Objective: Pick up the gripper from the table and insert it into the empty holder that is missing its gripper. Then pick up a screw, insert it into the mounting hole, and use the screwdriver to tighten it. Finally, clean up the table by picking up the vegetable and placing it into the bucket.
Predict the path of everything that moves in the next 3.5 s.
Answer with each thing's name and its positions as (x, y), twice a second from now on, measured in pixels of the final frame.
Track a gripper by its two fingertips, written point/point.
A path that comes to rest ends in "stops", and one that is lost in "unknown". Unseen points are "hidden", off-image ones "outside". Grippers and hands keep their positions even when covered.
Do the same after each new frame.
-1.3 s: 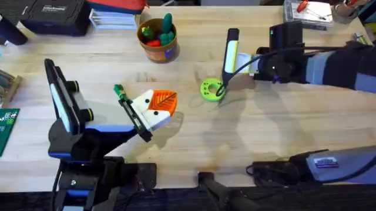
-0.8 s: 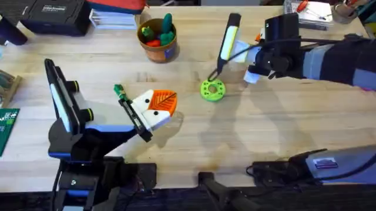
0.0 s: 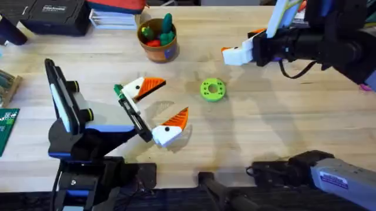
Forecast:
green toy vegetable: (123, 97) (123, 97) (123, 97) (123, 97) (123, 97) (123, 87) (132, 44) (154, 32)
left gripper: (166, 81)/(188, 107) (140, 72)/(170, 86) (111, 67)/(146, 69) (106, 89)/(135, 76) (112, 98)/(135, 87) (119, 87)/(129, 83) (127, 43)/(135, 39) (147, 30)/(156, 26)
right gripper: (222, 50)/(247, 33) (218, 53)/(219, 51) (217, 52)/(219, 50) (217, 51)/(218, 49) stops

